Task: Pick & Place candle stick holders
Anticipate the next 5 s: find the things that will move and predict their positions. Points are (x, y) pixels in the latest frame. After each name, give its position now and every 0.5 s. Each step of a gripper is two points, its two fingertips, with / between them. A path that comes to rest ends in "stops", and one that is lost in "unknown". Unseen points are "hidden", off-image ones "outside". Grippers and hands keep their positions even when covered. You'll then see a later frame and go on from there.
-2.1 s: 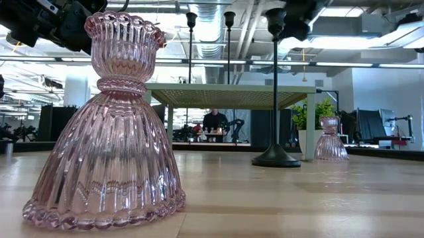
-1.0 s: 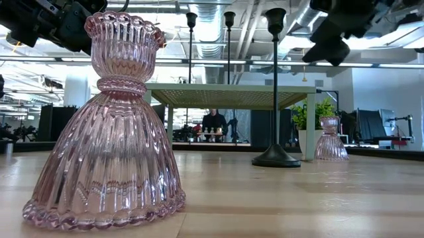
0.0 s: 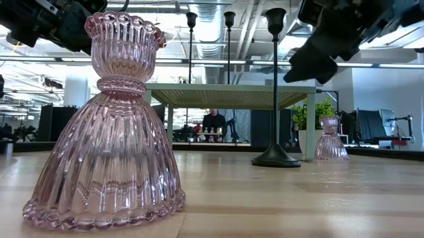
black metal candlestick holder: (276, 91) (276, 91) (276, 91) (279, 67) (283, 28) (279, 30) (272, 43) (266, 56) stops
robot's right gripper: (291, 65)/(285, 80) (273, 66)/(272, 80) (271, 67)/(270, 73) (276, 56)/(276, 56) outside (271, 6)/(271, 6) (267, 26)/(267, 26) (263, 46)/(263, 46) (260, 49)/(260, 50) (262, 46)/(264, 50) (283, 30)/(285, 39)

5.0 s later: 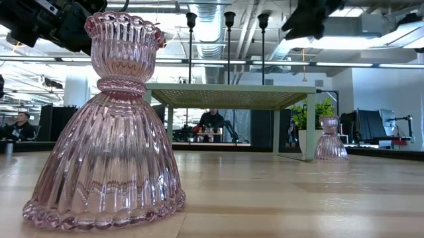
pink glass candle holder: (330, 140) (330, 140) (330, 140) (330, 140) (330, 140) (330, 140) (330, 140) (327, 140) (321, 140) (314, 139) (312, 139)
robot's right gripper: (283, 30)/(285, 39) (323, 21)/(324, 31) (345, 45)/(346, 51) (354, 89)/(358, 93) (345, 100)/(349, 103) (348, 129)/(355, 130) (333, 145)/(346, 143) (324, 134)/(337, 130) (315, 138)/(330, 138) (324, 141)/(326, 141) (348, 160)/(348, 160)

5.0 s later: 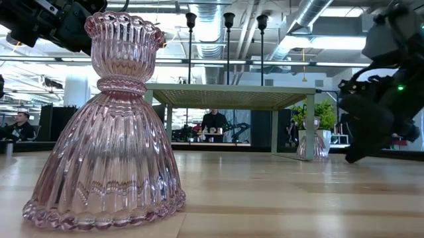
pink glass candle holder: (312, 139) (312, 139) (312, 139) (312, 139) (312, 139) (312, 139) (312, 139) (312, 139) (339, 139) (367, 139) (384, 139)
robot's left gripper: (120, 40)/(119, 40) (120, 40)/(119, 40) (120, 40)/(119, 40) (121, 54)/(121, 54) stops
robot's right gripper: (348, 160)/(348, 160) (357, 114)/(357, 114) (338, 78)/(338, 78) (323, 98)/(323, 98) (311, 103)/(311, 103) (303, 106)/(303, 106) (307, 98)/(307, 98) (311, 116)/(311, 116) (328, 119)/(328, 119) (359, 113)/(359, 113) (382, 97)/(382, 97)

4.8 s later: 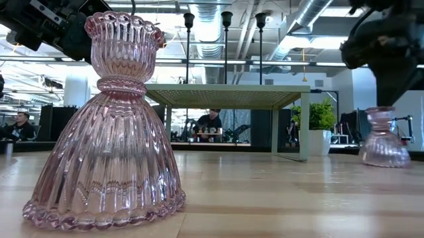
pink glass candle holder: (383, 139) (386, 139) (389, 139) (389, 139) (389, 139) (380, 139) (366, 138) stops
robot's right gripper: (382, 109)/(382, 109) (382, 95)/(382, 95) (385, 108)/(385, 108) (382, 90)/(382, 90) (387, 102)/(387, 102) (389, 113)/(389, 113) (356, 96)/(356, 96) (377, 63)/(377, 63) (415, 77)/(415, 77) outside outside

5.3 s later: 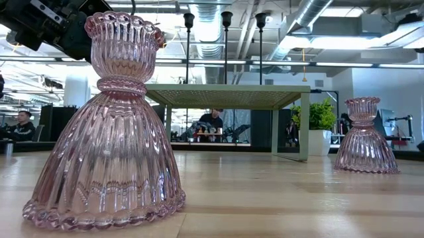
pink glass candle holder: (365, 138) (365, 138) (365, 138) (364, 138) (358, 138) (359, 131) (325, 89) (271, 35) (242, 44) (230, 63) (227, 73)
robot's left gripper: (123, 52)/(122, 52) (123, 52)/(122, 52) (123, 55)/(122, 54) (123, 76)/(123, 75) stops
robot's right gripper: (423, 149)/(420, 150) (407, 135)/(391, 142) (385, 129)/(371, 142) (346, 123)/(344, 134) (340, 123)/(339, 133) (338, 115)/(337, 122) (302, 71)/(304, 80) (252, 12)/(255, 22) (230, 28)/(233, 36) (220, 49)/(224, 55) (217, 61)/(222, 66)

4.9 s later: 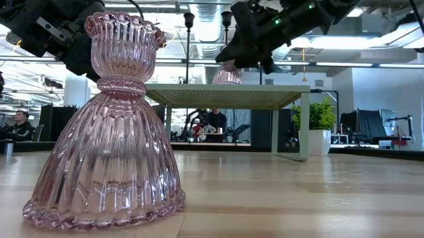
pink glass candle holder: (111, 131) (111, 131) (111, 131) (111, 131) (111, 131) (111, 131) (111, 131) (111, 131) (113, 131) (116, 131) (126, 131)
robot's left gripper: (124, 76)/(123, 76) (124, 76)/(123, 76) (124, 76)/(123, 76) (124, 76)/(123, 76) (124, 76)/(123, 76) (124, 75)/(124, 75) (68, 39)/(67, 38) (10, 49)/(7, 49) (28, 10)/(26, 9) (80, 30)/(79, 29) (94, 40)/(93, 39)
robot's right gripper: (218, 61)/(222, 66) (218, 62)/(223, 67) (216, 60)/(222, 66) (213, 53)/(221, 61) (234, 8)/(239, 21) outside outside/(271, 8) (243, 33)/(241, 63) (227, 48)/(227, 84) (224, 53)/(225, 85) (223, 57)/(225, 87)

